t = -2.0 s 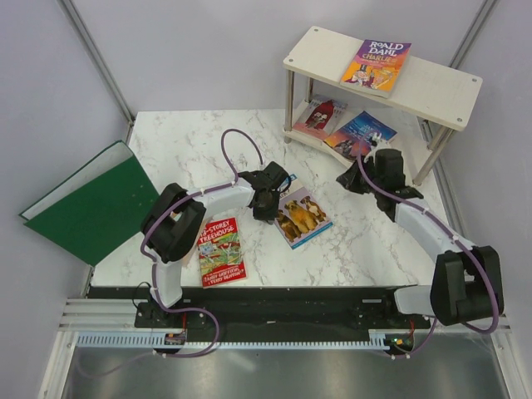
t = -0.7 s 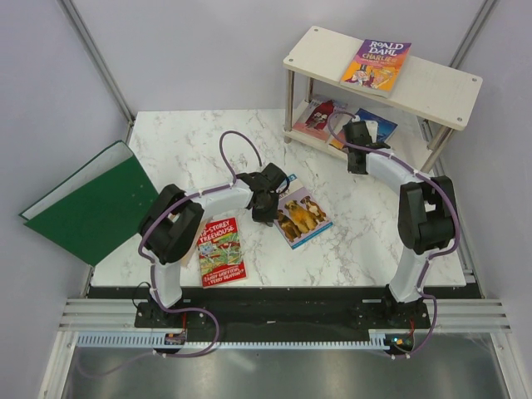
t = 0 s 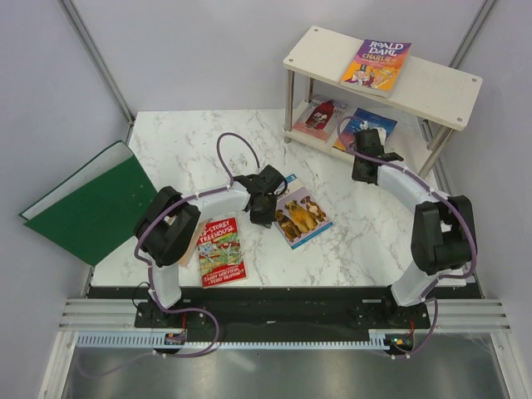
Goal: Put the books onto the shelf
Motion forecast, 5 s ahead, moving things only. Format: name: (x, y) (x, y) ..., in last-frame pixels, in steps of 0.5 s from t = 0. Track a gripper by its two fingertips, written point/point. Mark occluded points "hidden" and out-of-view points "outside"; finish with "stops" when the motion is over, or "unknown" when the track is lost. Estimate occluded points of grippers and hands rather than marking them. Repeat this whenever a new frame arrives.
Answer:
dog picture book: (298, 211) (298, 211) (294, 210) (289, 209) (289, 186) (296, 176) (298, 168) (313, 168) (318, 169) (317, 176) (314, 179)
robot's left gripper: (269, 226)/(269, 226) (271, 225)/(271, 225) (269, 226)/(269, 226) (252, 224)/(269, 223) (263, 205)/(280, 203) (288, 201)/(288, 201) (293, 187)/(293, 187) (305, 186)/(305, 186) (304, 187)/(304, 187) (298, 194)/(298, 194) (295, 195)/(295, 195)
robot's right gripper: (359, 176)/(365, 177) (313, 208)/(330, 207) (296, 209)/(307, 209) (298, 209)/(298, 209) (301, 183)/(301, 183) (302, 184)/(315, 187) (318, 184)/(331, 188) (324, 185)/(324, 190) (325, 190)/(321, 203) (323, 196)/(322, 197) (320, 200)/(320, 201)

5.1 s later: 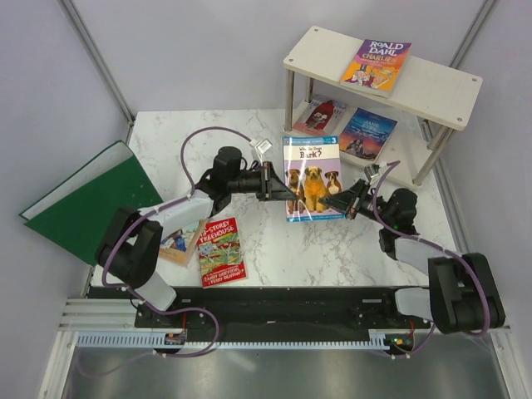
dog picture book: (313, 179) (331, 161) (341, 173) (347, 155) (356, 136) (359, 136) (362, 136) (367, 138) (368, 145) stops
robot's left gripper: (294, 195)/(294, 195) (258, 184)/(266, 184) (252, 206)/(261, 206) (250, 213)/(258, 213) (251, 212)/(259, 211) (251, 215)/(259, 215) (252, 216)/(260, 216) (254, 218)/(261, 218) (255, 220)/(263, 220) (256, 222)/(263, 222) (256, 225)/(263, 225)
robot's right gripper: (320, 200)/(320, 200) (336, 182)/(337, 182) (341, 190)/(342, 190) (343, 169)/(343, 170) (350, 150)/(351, 151) (359, 140)/(359, 141) (358, 139)/(362, 148) (363, 138)/(371, 154) (369, 146)/(383, 165) (370, 162)/(386, 179) (368, 180)/(377, 188)

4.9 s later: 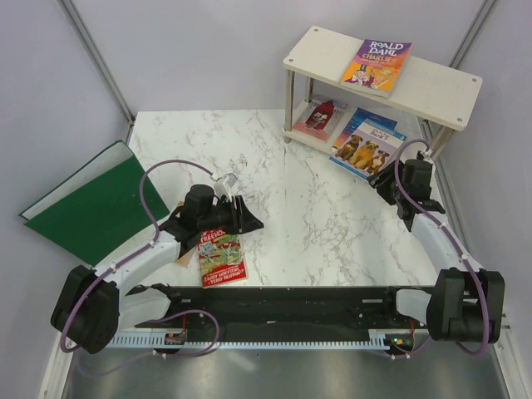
dog picture book: (368, 150) (368, 146) (368, 142) (368, 140) (369, 140) (369, 140) (369, 140) (368, 139) (365, 139) stops
robot's left gripper: (256, 224)/(263, 224) (255, 226)/(262, 226) (255, 226)/(262, 226) (256, 227)/(263, 227) (257, 229)/(264, 229) (257, 230)/(264, 230) stops
robot's right gripper: (369, 178)/(378, 187) (366, 181)/(372, 188) (368, 173)/(368, 173) (367, 167)/(368, 168) (370, 160)/(380, 170) (377, 160)/(387, 169) (381, 153)/(387, 159) (382, 148)/(387, 153) (381, 143)/(385, 148) (381, 143)/(387, 149) (383, 151)/(385, 153)

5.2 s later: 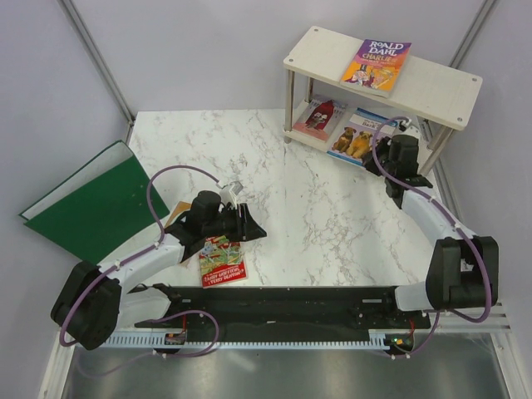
dog picture book: (362, 138) (366, 137) (373, 137) stops
robot's right gripper: (364, 156)/(364, 156) (341, 170)/(341, 170) (346, 159)/(346, 159) (346, 161)/(346, 161) (355, 166)/(355, 166) (368, 173)/(368, 173) (367, 175)/(368, 175) (370, 174)/(388, 188) (378, 172)/(386, 185) (382, 164)/(388, 175) (385, 166)/(386, 170)

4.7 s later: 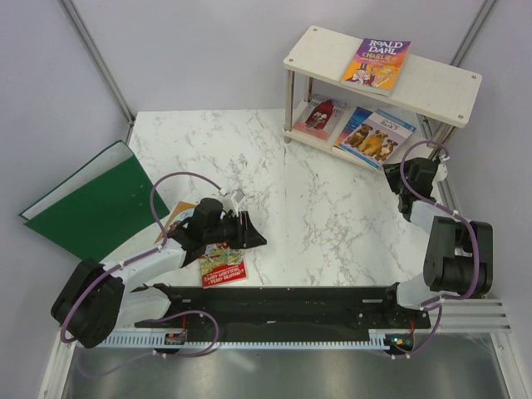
robot's right gripper: (384, 165)/(387, 172) (384, 164)/(386, 169) (384, 158)/(385, 163) (383, 159)/(385, 164) (379, 159)/(380, 163) (378, 159)/(378, 160) (376, 155)/(376, 156) (373, 148)/(377, 155) (376, 137)/(389, 155) (350, 147)/(373, 156) (362, 156)/(381, 163)

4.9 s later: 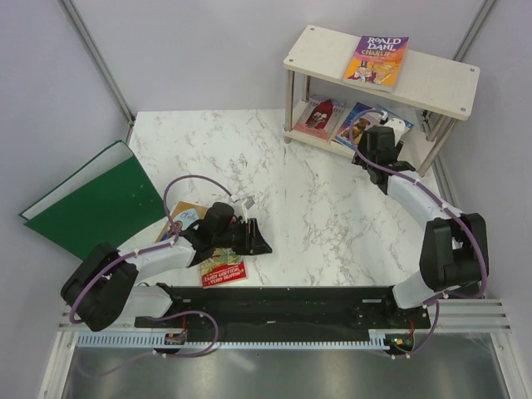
white two-tier shelf: (374, 101) (374, 101) (374, 101) (374, 101) (373, 100) (372, 97) (365, 94) stops
Roald Dahl book: (376, 62) (376, 62) (376, 62) (376, 62) (375, 62) (374, 59) (367, 57) stops
robot's right gripper: (361, 155)/(381, 161) (384, 152)/(396, 165) (386, 149)/(390, 163) (388, 145)/(389, 157) (389, 145)/(389, 150) (389, 137)/(389, 142) (383, 137)/(384, 142) (370, 136)/(372, 144) (375, 127)/(384, 135) (346, 147)/(374, 150) (347, 151)/(369, 148)

